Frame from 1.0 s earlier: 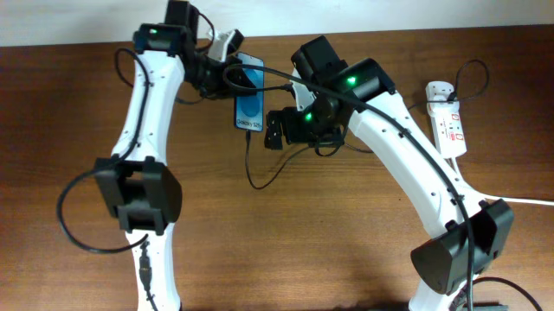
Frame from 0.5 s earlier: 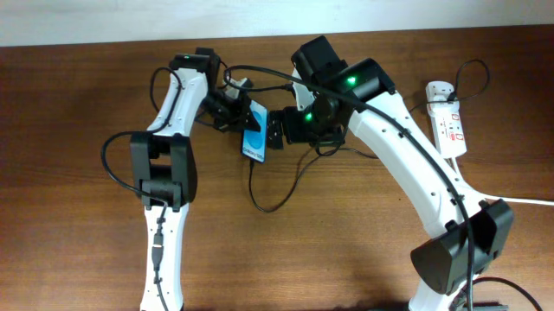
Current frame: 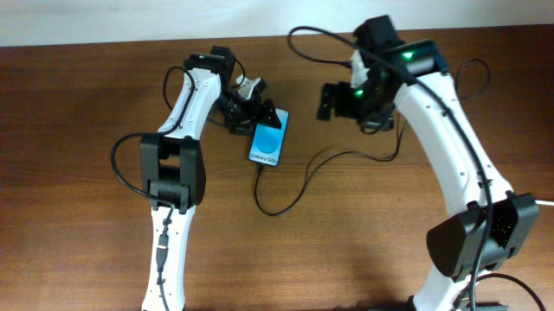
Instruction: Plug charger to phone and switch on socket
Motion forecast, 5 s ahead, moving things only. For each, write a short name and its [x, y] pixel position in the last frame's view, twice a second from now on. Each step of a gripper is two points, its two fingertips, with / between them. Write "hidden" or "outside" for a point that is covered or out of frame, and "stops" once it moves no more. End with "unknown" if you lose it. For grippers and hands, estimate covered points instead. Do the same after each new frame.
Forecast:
robot's left gripper: [260, 135]/[279, 129] [187, 82]/[224, 80] stops
robot's right gripper: [316, 115]/[357, 122] [457, 101]/[495, 122] [457, 112]/[492, 130] [459, 109]/[490, 129] [456, 109]/[486, 130] [455, 110]/[485, 129] [455, 96]/[489, 116] [425, 193]/[473, 206] [411, 233]/[459, 244] [388, 232]/[437, 209] [367, 199]/[411, 176]

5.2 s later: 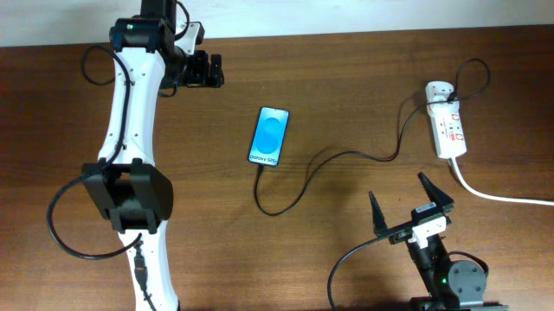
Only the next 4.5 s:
robot's left gripper: [185, 83]/[223, 81] [185, 83]/[223, 81] [185, 83]/[223, 81] [185, 83]/[223, 81] [141, 148]/[189, 148] [132, 204]/[182, 201] [142, 200]/[189, 196] stops
robot's right gripper: [372, 191]/[418, 172] [388, 186]/[433, 181] stops

